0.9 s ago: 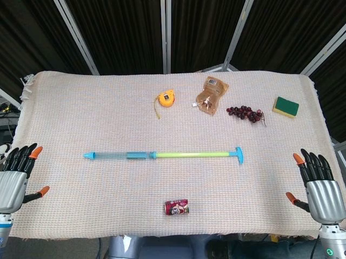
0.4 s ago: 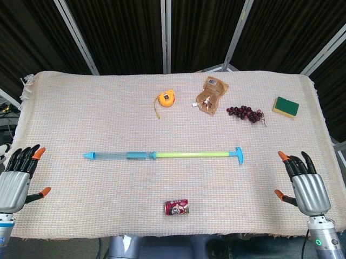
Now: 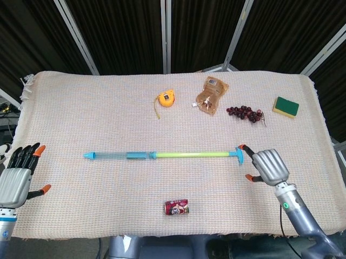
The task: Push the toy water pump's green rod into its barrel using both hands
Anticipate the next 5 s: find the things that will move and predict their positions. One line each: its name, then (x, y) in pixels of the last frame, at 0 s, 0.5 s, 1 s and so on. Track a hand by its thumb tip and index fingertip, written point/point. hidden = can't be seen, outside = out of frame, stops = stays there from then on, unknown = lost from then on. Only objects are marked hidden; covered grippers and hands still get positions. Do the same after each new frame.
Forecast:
left robot hand: (50, 186)/(45, 146) (50, 185)/(46, 146) (51, 185)/(47, 146) (52, 185)/(49, 147) (55, 186)/(53, 148) (82, 174)/(85, 138) (101, 169)/(106, 146) (107, 167)/(110, 151) (108, 166)/(111, 152) (109, 161)/(110, 153) (112, 159)/(114, 149)
right robot hand: (246, 176)/(239, 147) (223, 161)/(217, 145) (226, 160)/(222, 149) (228, 159)/(224, 150) (227, 158)/(225, 150) (227, 158)/(225, 151) (227, 158)/(225, 151) (227, 157)/(225, 151) (228, 156)/(227, 150) (229, 156)/(227, 149) (224, 155)/(222, 148)

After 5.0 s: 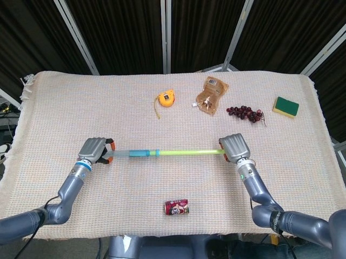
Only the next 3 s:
blue and green toy water pump: (165, 153) (168, 154) (169, 155) (168, 155) (167, 150) (167, 144) (167, 144)
left robot hand: (112, 159)/(114, 149) (123, 158)/(125, 149) (135, 159)/(136, 150) (135, 158)/(138, 147) (126, 155)/(129, 136) (94, 158)/(94, 126) (67, 169)/(63, 129)
right robot hand: (224, 155)/(222, 148) (211, 158)/(209, 151) (200, 159)/(197, 152) (200, 159)/(193, 141) (211, 158)/(201, 130) (243, 161)/(236, 126) (267, 168)/(265, 130)

